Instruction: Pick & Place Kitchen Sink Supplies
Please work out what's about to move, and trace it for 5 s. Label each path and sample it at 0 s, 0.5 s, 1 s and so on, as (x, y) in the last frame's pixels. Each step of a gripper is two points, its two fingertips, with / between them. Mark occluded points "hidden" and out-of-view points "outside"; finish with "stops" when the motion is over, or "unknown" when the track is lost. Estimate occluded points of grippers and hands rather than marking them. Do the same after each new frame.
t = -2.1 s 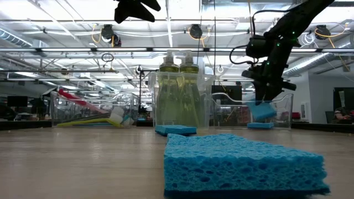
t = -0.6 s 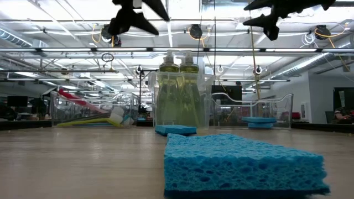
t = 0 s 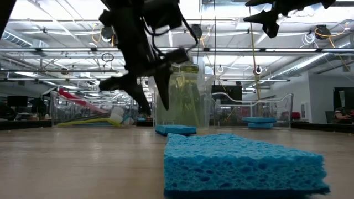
blue sponge: (175, 130) (175, 130) (183, 130) (205, 88) (228, 46) (221, 40) (214, 34) (212, 33) (213, 33) (218, 33) (238, 48)
robot's left gripper: (151, 113)/(167, 107) (159, 127)/(174, 121) (159, 144)/(174, 139) (182, 138)/(183, 137) (220, 57)/(220, 57) (208, 32)/(208, 32) (204, 39)/(204, 38) (205, 38)/(205, 38) (205, 38)/(205, 38) (201, 30)/(207, 19) (185, 31)/(196, 8)
robot's right gripper: (246, 6)/(245, 19) (246, 6)/(244, 19) (246, 6)/(244, 18) (246, 6)/(244, 18) outside/(249, 8) outside/(234, 19) (216, 10)/(215, 35) (207, 24)/(208, 39) (208, 32)/(208, 33) (214, 31)/(214, 31) (238, 41)/(238, 41)

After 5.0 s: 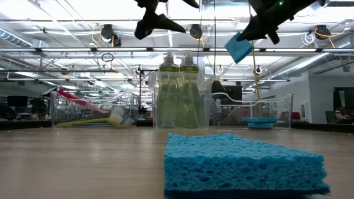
blue sponge: (238, 48) (241, 69) (238, 89) (237, 104) (238, 112) (240, 115) (240, 117) (240, 119) stops
robot's left gripper: (185, 31)/(196, 8) (184, 24)/(196, 0) (184, 24)/(195, 0) (177, 35)/(188, 16) (164, 43)/(174, 28) (144, 42)/(153, 30) (137, 36)/(145, 18) (136, 34)/(143, 17) (135, 34)/(142, 16) (136, 33)/(142, 16) (136, 28)/(142, 5)
robot's right gripper: (238, 41)/(238, 41) (239, 59)/(239, 59) (237, 85)/(237, 85) (234, 99)/(234, 99) (235, 108)/(235, 108) (237, 111)/(237, 111) (238, 111)/(238, 111) (235, 110)/(240, 112) (232, 90)/(237, 93) (230, 43)/(232, 51) (244, 14)/(243, 23)

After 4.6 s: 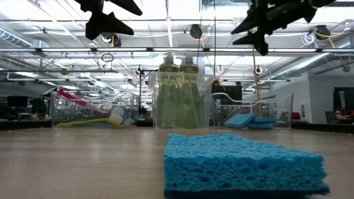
blue sponge: (239, 165) (239, 165) (239, 165) (239, 165) (239, 165) (239, 165) (239, 163) (237, 156) (235, 149) (248, 101) (270, 26)
robot's left gripper: (135, 33)/(141, 14) (138, 23)/outside (139, 27)/outside (168, 16)/outside (163, 63)/(206, 28) (142, 139)/(199, 107) (134, 152)/(190, 126) (124, 186)/(157, 175) (170, 173)/(172, 172) (209, 103)/(209, 103) (240, 34)/(240, 34)
robot's right gripper: (231, 35)/(233, 44) (247, 12)/(246, 22) (259, 8)/(255, 19) (269, 5)/(263, 17) stops

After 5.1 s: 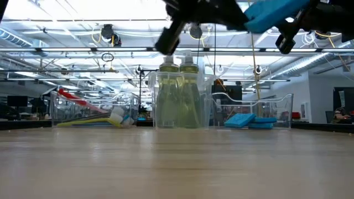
blue sponge: (275, 11) (274, 6) (270, 14) (266, 21) (265, 25) (259, 27) (245, 27) (232, 27) (230, 24) stops
robot's left gripper: (245, 27)/(245, 27) (255, 18)/(255, 18) (250, 27)/(250, 27) (249, 29)/(249, 29) (248, 32)/(248, 32) (245, 36)/(245, 36) (234, 30)/(234, 30) (218, 32)/(218, 32) stops
robot's right gripper: (269, 5)/(263, 18) (268, 6)/(263, 19) (268, 7)/(262, 20) outside/(263, 8) outside outside outside/(254, 19) (248, 3)/(241, 24) (234, 8)/(229, 28) (224, 15)/(222, 29) (223, 21)/(223, 22)

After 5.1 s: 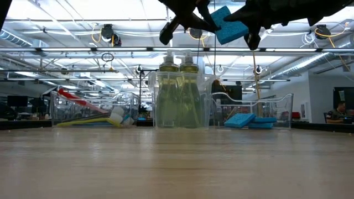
blue sponge: (229, 25) (231, 29) (233, 33) (233, 47) (232, 67) (231, 88) (231, 101) (234, 105) (235, 107) (232, 113) (229, 119)
robot's left gripper: (216, 30)/(216, 30) (216, 33)/(228, 19) (205, 12)/outside (163, 4)/outside (136, 11)/outside (117, 15)/outside (106, 24)/(108, 6) (100, 31)/(101, 14) stops
robot's right gripper: (224, 21)/(224, 21) (231, 25)/(231, 25) (233, 26)/(233, 26) (233, 41)/(233, 41) (230, 62)/(230, 62) (229, 86)/(229, 86) (230, 100)/(230, 100) (232, 103)/(232, 104) (232, 103)/(233, 104) (228, 99)/(234, 104) (227, 76)/(231, 82)

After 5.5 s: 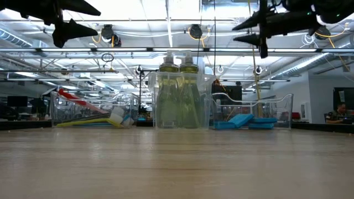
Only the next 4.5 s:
robot's left gripper: (100, 32)/(101, 13) (94, 20)/outside (86, 11)/outside (87, 20)/(76, 1) (87, 26)/(77, 7) (88, 26)/(79, 7) (85, 26)/(74, 8) (81, 38)/(69, 23) (82, 43)/(71, 30) (82, 44)/(71, 28)
robot's right gripper: (232, 31)/(233, 40) (249, 5)/(248, 14) (270, 2)/(268, 11) (269, 23)/(267, 32) (266, 48)/(264, 57) (270, 32)/(265, 42) (270, 31)/(265, 42) (269, 40)/(265, 50) (268, 44)/(264, 53) (268, 44)/(264, 53)

